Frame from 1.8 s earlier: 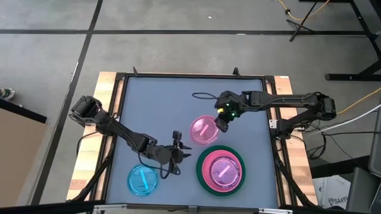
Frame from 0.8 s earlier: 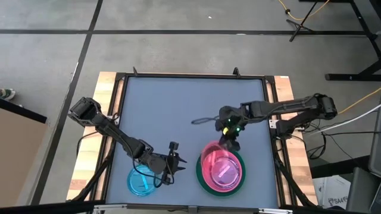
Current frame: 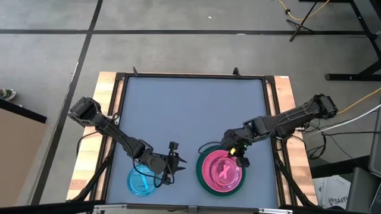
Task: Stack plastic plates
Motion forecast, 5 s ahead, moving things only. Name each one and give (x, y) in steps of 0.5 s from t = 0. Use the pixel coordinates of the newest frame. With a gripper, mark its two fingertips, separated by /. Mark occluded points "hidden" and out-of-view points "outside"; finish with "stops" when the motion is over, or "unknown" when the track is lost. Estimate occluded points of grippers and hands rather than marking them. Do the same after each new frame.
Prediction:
robot's left gripper: (187, 163)/(186, 168) (187, 163)/(186, 168) (187, 163)/(186, 168) (187, 163)/(186, 168) (187, 162)/(186, 167) (177, 157)/(176, 162) (149, 158)/(150, 162) (137, 162)/(138, 167) (135, 166)/(136, 170) (136, 167)/(136, 170) (140, 170)/(140, 170)

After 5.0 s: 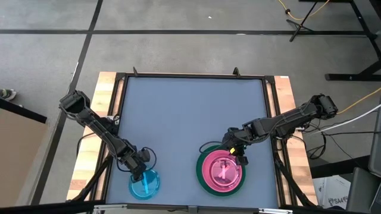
translucent blue plate: (145, 184) (156, 182) (167, 180) (174, 172) (180, 162) (186, 146) (191, 133) (195, 123) (196, 122) stops
robot's left gripper: (140, 170)/(140, 170) (151, 172)/(151, 172) (161, 169)/(161, 169) (168, 159)/(168, 159) (171, 152)/(171, 152) (175, 137)/(175, 137) (179, 127)/(179, 127) (183, 118)/(183, 118) (184, 118)/(184, 118) stops
robot's right gripper: (229, 155)/(228, 152) (229, 155)/(228, 152) (224, 156)/(223, 153) (210, 148)/(210, 145) (204, 133)/(204, 130) (203, 117)/(204, 114) (203, 116)/(204, 113) (203, 115)/(204, 112) (204, 114)/(205, 111) stops

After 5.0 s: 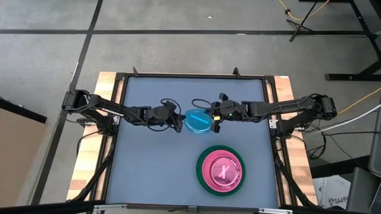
translucent blue plate: (198, 121) (198, 121) (200, 128) (204, 140) (218, 160) (227, 172) stops
robot's left gripper: (186, 117)/(186, 117) (186, 117)/(187, 119) (186, 127)/(187, 129) (185, 138)/(186, 141) (182, 147)/(183, 150) stops
robot's right gripper: (205, 112)/(205, 112) (204, 113)/(204, 113) (204, 116)/(204, 116) (206, 129)/(206, 129) (216, 150)/(216, 150) (224, 162)/(224, 162) (223, 163)/(223, 163) (222, 164)/(222, 164) (222, 164)/(221, 163) stops

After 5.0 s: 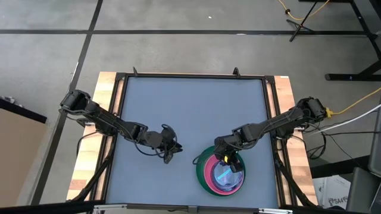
robot's left gripper: (182, 147)/(183, 150) (182, 147)/(183, 150) (183, 145)/(184, 148) (183, 145)/(184, 148) (187, 142)/(188, 145) (186, 124)/(186, 127) (162, 105)/(162, 108) (142, 96)/(143, 100) (128, 94)/(129, 98) (123, 97)/(124, 101) (133, 103)/(134, 107)
robot's right gripper: (223, 166)/(220, 161) (223, 166)/(220, 161) (219, 167)/(217, 162) (219, 165)/(216, 160) (216, 160)/(213, 154) (223, 150)/(220, 145) (242, 139)/(239, 133) (264, 118)/(264, 111) (273, 110)/(273, 103) (281, 106)/(282, 99) (270, 107)/(272, 101)

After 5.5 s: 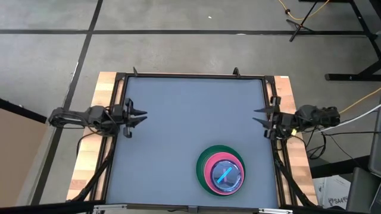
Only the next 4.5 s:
robot's right gripper: (253, 118)/(254, 112) (242, 123)/(244, 118) (240, 126)/(241, 120) stops

